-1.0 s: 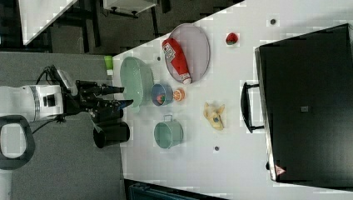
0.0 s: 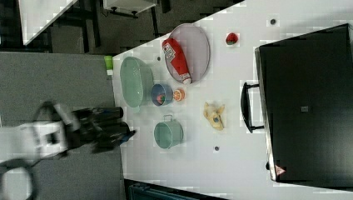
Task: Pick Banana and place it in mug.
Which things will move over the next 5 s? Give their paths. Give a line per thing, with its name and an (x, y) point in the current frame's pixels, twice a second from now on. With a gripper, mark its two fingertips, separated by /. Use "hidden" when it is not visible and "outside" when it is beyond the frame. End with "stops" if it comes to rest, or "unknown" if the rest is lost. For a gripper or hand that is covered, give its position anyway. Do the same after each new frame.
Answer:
peeled toy banana: (215, 115) (215, 115) (215, 115) (214, 114) (213, 111) (212, 108) (202, 108) (177, 111) (160, 115) (142, 119) (139, 122)
robot gripper: (136, 131)/(122, 113) (190, 131)/(175, 117) (209, 124)/(196, 115) (221, 120)/(210, 114) (221, 118)/(213, 114) (220, 116)/(213, 112) (209, 116)/(202, 113) (184, 121)/(177, 117) (166, 125)/(160, 122) (148, 129)/(142, 126) (145, 131)/(138, 127)

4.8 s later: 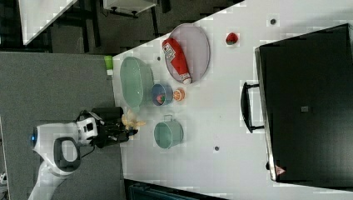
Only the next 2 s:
peeled toy banana: (131, 122) (149, 122) (156, 120) (158, 118) (160, 116)
robot gripper: (138, 131)/(132, 128) (155, 132)/(147, 126) (144, 130)/(134, 120) (122, 128)/(111, 113) (104, 127)/(90, 107)

